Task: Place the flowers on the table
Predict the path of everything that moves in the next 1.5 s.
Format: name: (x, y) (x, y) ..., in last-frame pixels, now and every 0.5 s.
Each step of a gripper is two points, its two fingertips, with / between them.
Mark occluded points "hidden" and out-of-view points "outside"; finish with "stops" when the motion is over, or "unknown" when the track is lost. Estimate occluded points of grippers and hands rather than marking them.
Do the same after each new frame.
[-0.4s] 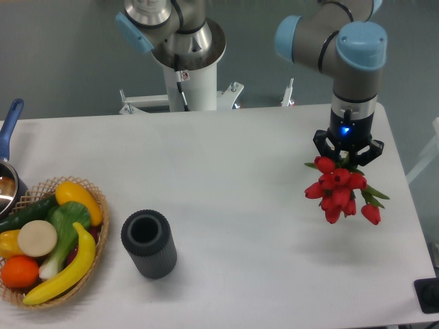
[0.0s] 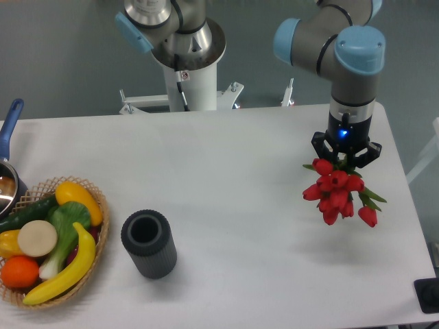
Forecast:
bunch of red tulips: (341, 190) (323, 204) (306, 213) (287, 221)
gripper: (342, 173)/(342, 173) (326, 188)/(324, 187) (333, 199)/(299, 187) (343, 194)/(305, 183)

